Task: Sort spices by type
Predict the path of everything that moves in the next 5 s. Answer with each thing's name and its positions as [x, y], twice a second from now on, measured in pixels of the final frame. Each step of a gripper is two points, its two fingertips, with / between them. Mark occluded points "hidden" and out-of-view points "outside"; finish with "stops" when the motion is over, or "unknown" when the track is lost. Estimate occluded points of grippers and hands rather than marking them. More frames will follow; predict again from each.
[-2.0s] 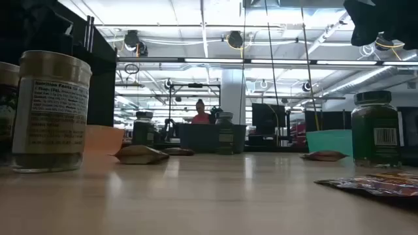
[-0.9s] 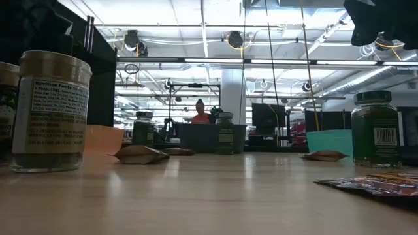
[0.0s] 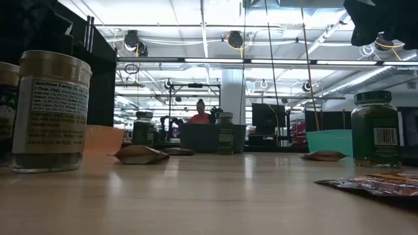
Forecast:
robot's left gripper: [114, 69]/[116, 65] [114, 69]/[116, 65] [114, 69]/[116, 65] [114, 69]/[116, 65] [115, 69]/[116, 64] [114, 29]/[108, 10] [135, 20]/[133, 3] [165, 39]/[169, 27] [167, 46]/[171, 35] [162, 50]/[169, 41] [163, 48]/[170, 40]
robot's right gripper: outside/[347, 1] outside/[347, 1] outside/[347, 1] outside/[347, 1] outside outside/[334, 8] outside/[315, 6] [291, 19]/[297, 26] [287, 35]/[293, 40] [286, 34]/[293, 42] [283, 37]/[291, 46]

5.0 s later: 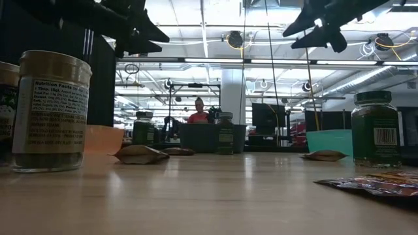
brown spice packet: [140, 155] [140, 155] [140, 155] [140, 155] [140, 155] [139, 154] [139, 151] [138, 148] [162, 81] [192, 36] [200, 86]
robot's left gripper: [163, 48]/[170, 40] [177, 30]/[179, 16] [131, 55]/[125, 38] [154, 99]/[151, 88] [155, 134]/[154, 131] [148, 153]/[147, 154] [146, 160]/[145, 161] [149, 149]/[149, 149] [169, 83]/[169, 83] [194, 41]/[194, 41] [203, 85]/[203, 85]
robot's right gripper: [283, 37]/[291, 46] [287, 55]/[295, 61] [286, 56]/[294, 61] [284, 41]/[292, 46] [284, 36]/[292, 41] [284, 36]/[291, 40] [284, 36]/[291, 40] [284, 36]/[291, 40] [284, 36]/[291, 40] [284, 36]/[291, 40] [293, 38]/[301, 40]

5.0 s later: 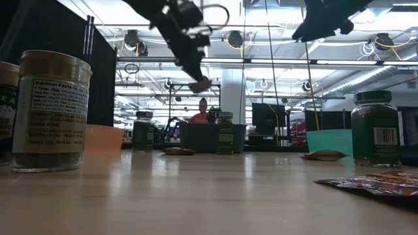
brown spice packet: [200, 86] [204, 102] hidden hidden hidden hidden hidden hidden hidden hidden hidden
robot's left gripper: [203, 85]/[203, 85] [205, 98]/[205, 98] [206, 108]/[206, 109] [203, 109]/[205, 112] [201, 103]/[202, 106] [208, 59]/[209, 57] [178, 27]/[178, 23] [156, 36]/[159, 36] [156, 32]/[158, 33] [156, 42]/[159, 43] [154, 43]/[158, 45]
robot's right gripper: [293, 38]/[301, 40] [294, 38]/[301, 40] [295, 40]/[302, 42] [295, 41]/[303, 42] [295, 41]/[303, 42] [293, 43]/[302, 45] [280, 49]/[289, 52] [246, 53]/[255, 56] [226, 57]/[237, 61] [210, 68]/[224, 72] [213, 81]/[229, 84]

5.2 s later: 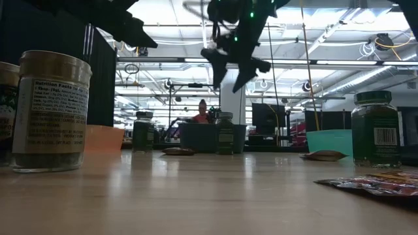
green-lidded spice jar: [225, 133] [225, 133] [224, 133] [222, 133] [222, 130] [223, 119] [236, 100] [255, 86] [274, 85] [295, 90] [303, 95]
robot's right gripper: [217, 91]/[235, 93] [213, 113]/[233, 114] [214, 115]/[230, 117] [214, 120]/[227, 121] [215, 119]/[227, 120] [217, 101]/[228, 103] [231, 83]/[241, 84] [250, 70]/[259, 71] [269, 71]/[278, 72] [290, 77]/[299, 77] [297, 83]/[306, 83]

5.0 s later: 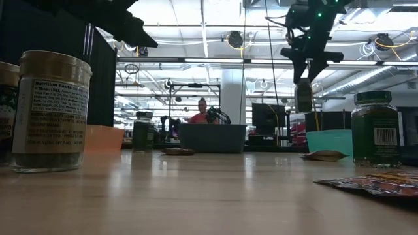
green-lidded spice jar: [303, 95] [310, 98] [321, 116] [324, 123] [320, 123] [319, 123] [320, 125] [322, 134] stops
robot's right gripper: [297, 83]/[306, 83] [305, 86]/[314, 86] [317, 108]/[326, 107] [315, 111]/[324, 110] [313, 110]/[322, 110] [312, 110]/[320, 110] [315, 114]/[323, 113] [315, 122]/[323, 121] [313, 123]/[324, 121] [312, 123]/[325, 121] [311, 119]/[325, 117]

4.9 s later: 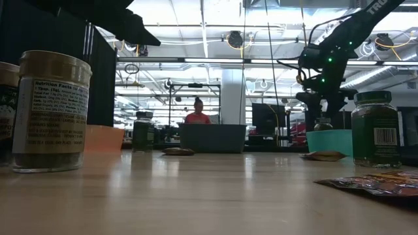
robot's left gripper: [158, 42]/[161, 43] [158, 42]/[161, 43] [158, 42]/[161, 43] [158, 42]/[161, 43] [158, 42]/[161, 43] [158, 42]/[161, 43] [161, 37]/[164, 38] [163, 33]/[166, 33] [163, 35]/[166, 33] outside [132, 3]/outside
robot's right gripper: [312, 122]/[325, 120] [314, 109]/[326, 107] [338, 123]/[338, 123] [329, 124]/[329, 124] [327, 123]/[327, 123] [333, 124]/[333, 124] [306, 101]/[306, 101] [261, 68]/[261, 68] [246, 63]/[246, 63] [255, 43]/[255, 43] [259, 33]/[259, 33]

